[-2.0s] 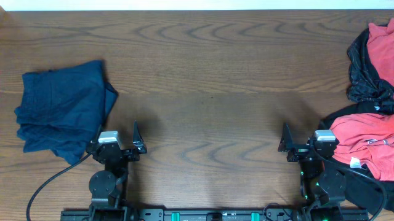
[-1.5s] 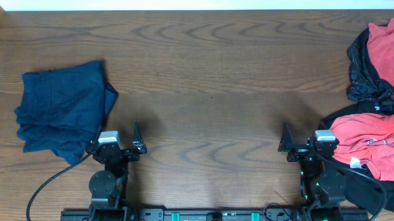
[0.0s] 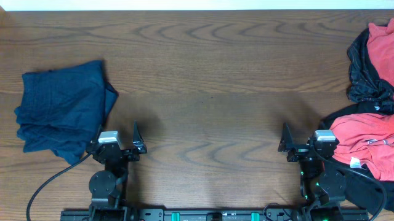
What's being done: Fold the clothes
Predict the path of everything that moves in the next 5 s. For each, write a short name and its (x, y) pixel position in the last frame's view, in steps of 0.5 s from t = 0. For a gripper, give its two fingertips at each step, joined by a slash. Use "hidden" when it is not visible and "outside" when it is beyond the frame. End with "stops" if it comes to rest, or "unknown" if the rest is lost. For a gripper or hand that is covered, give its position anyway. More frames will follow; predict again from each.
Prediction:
red printed T-shirt: (377, 114) (377, 114) (377, 114) (377, 114) (377, 114) (377, 114) (376, 114) (376, 114) (376, 114) (376, 113) (380, 95)
black garment with white trim: (363, 158) (363, 158) (363, 158) (363, 158) (363, 158) (363, 158) (361, 158) (360, 158) (360, 158) (359, 158) (348, 145)
dark line-patterned garment: (371, 69) (371, 69) (371, 69) (371, 69) (371, 69) (371, 69) (371, 69) (371, 69) (371, 69) (371, 69) (362, 62)
robot's left gripper: (103, 126)/(135, 123) (103, 126)/(135, 123) (103, 126)/(135, 123) (103, 126)/(135, 123) (103, 126)/(135, 123) (113, 134)/(144, 132) (122, 127)/(152, 124) (126, 128)/(155, 125) stops
robot's right gripper: (285, 123)/(319, 123) (285, 123)/(319, 123) (285, 123)/(319, 123) (285, 123)/(319, 123) (280, 124)/(313, 122) (290, 125)/(323, 128) (311, 113)/(338, 124) (331, 130)/(348, 142) (333, 129)/(342, 136) (348, 134)/(348, 134) (376, 95)/(376, 95)

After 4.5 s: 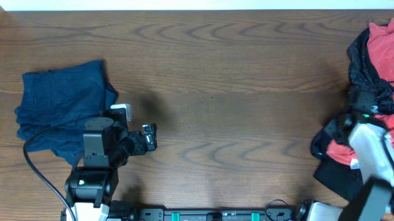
red printed T-shirt: (376, 113) (380, 95) (376, 95) (374, 97) (364, 106) (365, 105) (367, 102) (371, 98) (373, 96) (371, 97) (367, 101)
black garment with white trim: (359, 158) (348, 145) (342, 143) (340, 143) (340, 143) (340, 143) (340, 143) (339, 144) stops
dark line-patterned garment: (371, 69) (362, 62) (355, 59) (353, 58) stops
robot's right gripper: (348, 134)/(348, 134) (376, 95)/(376, 95) (365, 109)/(365, 109) (360, 112)/(361, 112) (358, 113)/(360, 114) (311, 117)/(329, 123) (322, 120)/(322, 120) (375, 102)/(376, 102) (362, 116)/(362, 116) (359, 125)/(359, 125) (357, 129)/(358, 129)

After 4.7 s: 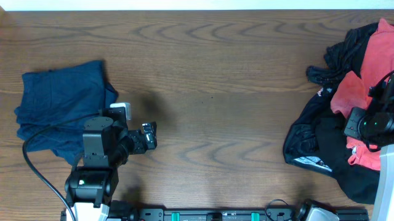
red printed T-shirt: (371, 97) (364, 104) (358, 110) (358, 110) (358, 110) (358, 110) (358, 110) (358, 110) (346, 101) (313, 97) (294, 109)
robot's left gripper: (126, 126)/(155, 123) (126, 126)/(155, 123) (126, 126)/(155, 123) (126, 124)/(155, 122) (126, 124)/(155, 122) (126, 124)/(155, 121) (126, 124)/(155, 121) (126, 124)/(155, 121) (126, 123)/(155, 121) (126, 123)/(155, 121) (136, 119)/(162, 114)
robot's right gripper: (358, 127)/(358, 127) (356, 131)/(358, 131) (348, 130)/(357, 134) (302, 133)/(316, 137) (307, 127)/(307, 127) (337, 82)/(349, 86) (341, 89)/(354, 96) (344, 103)/(344, 103) (362, 66)/(362, 66) (224, 80)/(226, 77) (281, 67)/(307, 68)

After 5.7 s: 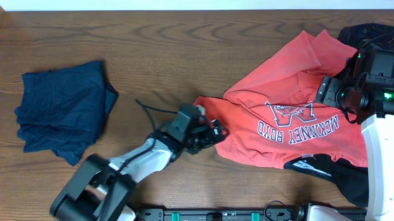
red printed T-shirt: (294, 109) (294, 107) (240, 81) (237, 82) (234, 83) (234, 83) (234, 83) (234, 83) (228, 83) (208, 81) (203, 80)
robot's left gripper: (210, 142)/(231, 132) (213, 130)/(214, 130) (125, 70)/(142, 53) (184, 116)/(207, 107) (228, 126)/(235, 124) (178, 126)/(179, 126) (161, 119)/(172, 111) (216, 127)/(228, 122) (209, 138)/(210, 138) (111, 109)/(119, 99) (162, 115)/(174, 109)
robot's right gripper: (320, 90)/(350, 99) (321, 91)/(350, 100) (320, 92)/(350, 101) (318, 95)/(347, 104) (318, 96)/(347, 105) (319, 96)/(348, 105) (319, 97)/(348, 106) (318, 98)/(348, 107) (318, 98)/(348, 107) (317, 97)/(346, 105) (288, 104)/(288, 104)

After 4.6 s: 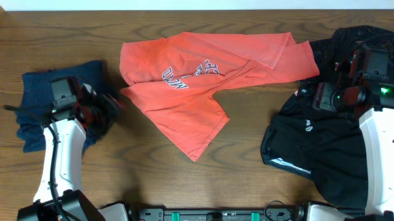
red printed T-shirt: (203, 80) (203, 80) (201, 84) (192, 95) (190, 97) (190, 97) (197, 93) (203, 91) stops
black garment with white trim: (334, 148) (334, 148) (341, 149) (359, 163) (364, 167) stops
dark line-patterned garment: (353, 59) (353, 59) (353, 61) (353, 79) (353, 83) stops
robot's left gripper: (114, 119)/(125, 106) (174, 112)/(185, 108) (182, 137)/(193, 131) (147, 150)/(157, 139) (146, 142)/(157, 133) stops
robot's right gripper: (316, 98)/(336, 103) (282, 107)/(282, 107) (325, 122)/(325, 122) (385, 144)/(386, 145) (300, 81)/(309, 83) (250, 97)/(260, 92) (262, 87)/(262, 87) (299, 2)/(314, 5) (287, 84)/(299, 87) (287, 71)/(303, 83) (292, 76)/(306, 91)

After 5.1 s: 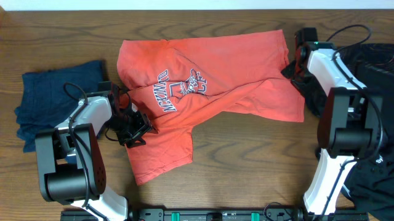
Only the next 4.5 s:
red printed T-shirt: (203, 91) (203, 91) (203, 91) (205, 90) (207, 89) (208, 89) (209, 88) (212, 82) (222, 79) (239, 102)
robot's left gripper: (146, 142)/(157, 133) (146, 142)/(157, 133) (146, 142)/(157, 133) (144, 145)/(156, 136) (134, 144)/(157, 130) (137, 151)/(158, 138) (159, 140)/(164, 138) (161, 129)/(161, 129) (121, 68)/(122, 68) (99, 69)/(99, 69)
robot's right gripper: (291, 79)/(304, 94) (296, 76)/(306, 91) (301, 85)/(301, 85) (311, 92)/(311, 92) (337, 92)/(337, 92) (337, 93)/(337, 93) (336, 95)/(336, 95) (335, 100)/(335, 100) (365, 79)/(365, 79) outside

